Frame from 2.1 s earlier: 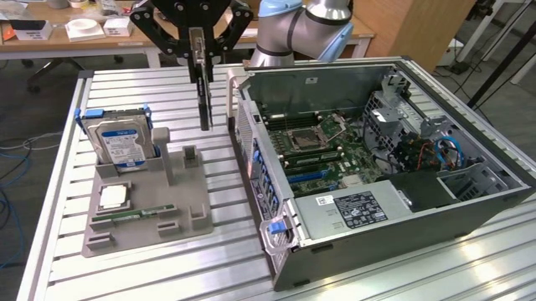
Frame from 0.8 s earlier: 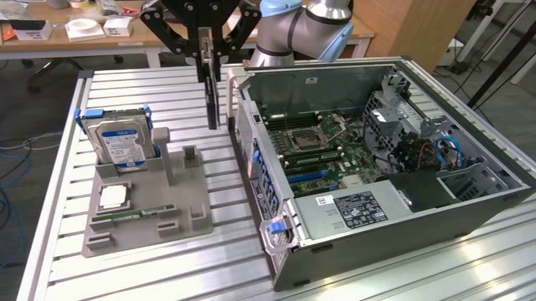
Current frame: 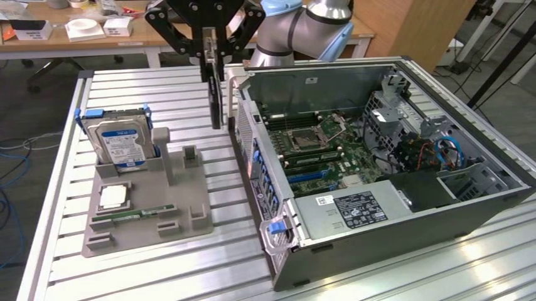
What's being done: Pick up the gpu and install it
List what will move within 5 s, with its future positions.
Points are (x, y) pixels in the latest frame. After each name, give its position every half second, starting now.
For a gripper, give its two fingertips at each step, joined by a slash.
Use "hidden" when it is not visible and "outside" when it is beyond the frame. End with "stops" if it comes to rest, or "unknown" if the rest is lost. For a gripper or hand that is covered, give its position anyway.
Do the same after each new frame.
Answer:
graphics card: (214, 86) (218, 86) (220, 86) (223, 86) (225, 85) (227, 85) (230, 85) (232, 85) (234, 85) stops
gripper: (218, 80)/(206, 80) (221, 79)/(208, 80) (224, 79)/(212, 80) (226, 79)/(214, 80) (228, 79)/(216, 80) (230, 79)/(218, 79) (232, 79)/(220, 79) (235, 78)/(223, 79) (237, 78)/(225, 79) (239, 78)/(228, 79) (241, 78)/(230, 79)

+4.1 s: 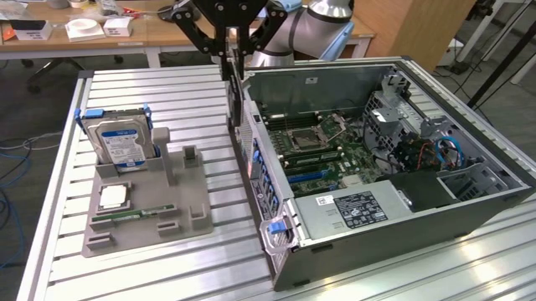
graphics card: (234, 84) (236, 84) (238, 84) (240, 84) (242, 84) (244, 84) (246, 84) (248, 84) (249, 84) stops
gripper: (238, 78)/(226, 79) (240, 78)/(228, 79) (242, 78)/(230, 78) (244, 78)/(232, 78) (245, 78)/(234, 78) (247, 77)/(235, 78) (249, 77)/(237, 78) (251, 77)/(239, 78) (252, 77)/(241, 78) stops

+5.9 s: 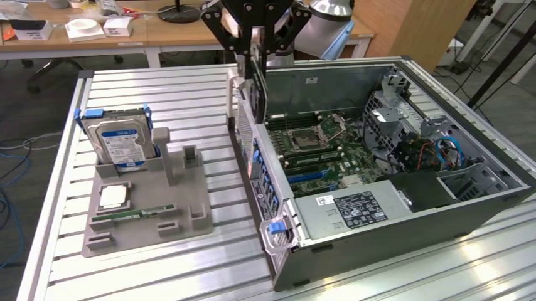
graphics card: (257, 83) (259, 83) (261, 83) (264, 83) (267, 83) (270, 82) (273, 82) (276, 82) (278, 82) (281, 81) (284, 81)
gripper: (259, 77)/(248, 77) (261, 76)/(250, 77) (263, 76)/(251, 77) (265, 76)/(254, 77) (268, 76)/(257, 76) (271, 76)/(260, 76) (274, 75)/(263, 76) (277, 75)/(266, 76) (280, 75)/(269, 76) (282, 75)/(271, 75) (285, 75)/(274, 75)

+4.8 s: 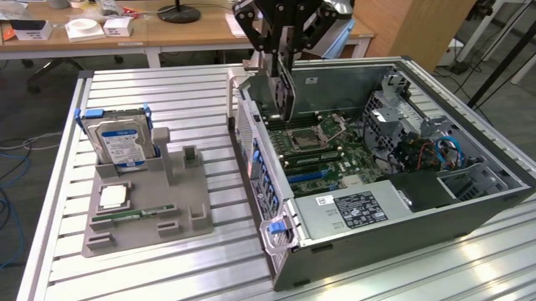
graphics card: (283, 81) (286, 81) (294, 80) (299, 80) (303, 80) (307, 79) (308, 79) (310, 79) (312, 79) stops
gripper: (284, 75)/(273, 75) (287, 74)/(276, 75) (290, 74)/(279, 75) (300, 74)/(289, 74) (303, 73)/(293, 74) (307, 73)/(296, 74) (310, 73)/(299, 73) stops

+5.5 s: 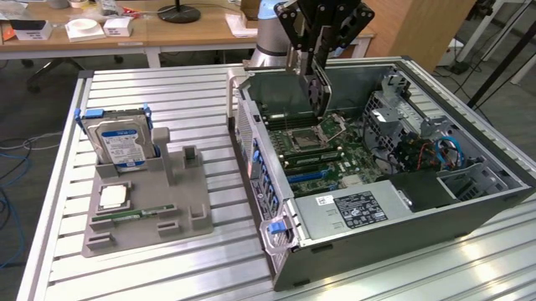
graphics card: (316, 79) (318, 78) (321, 78) (324, 78) (327, 77) (330, 77) (332, 77) (336, 77) (339, 76) (342, 76) (345, 76)
gripper: (316, 72)/(306, 73) (320, 72)/(310, 73) (322, 72)/(312, 72) (325, 72)/(315, 72) (327, 71)/(317, 72) (330, 71)/(321, 72) (334, 71)/(324, 72) (338, 71)/(328, 71) (341, 71)/(331, 71) (343, 70)/(334, 71) (348, 70)/(338, 71)

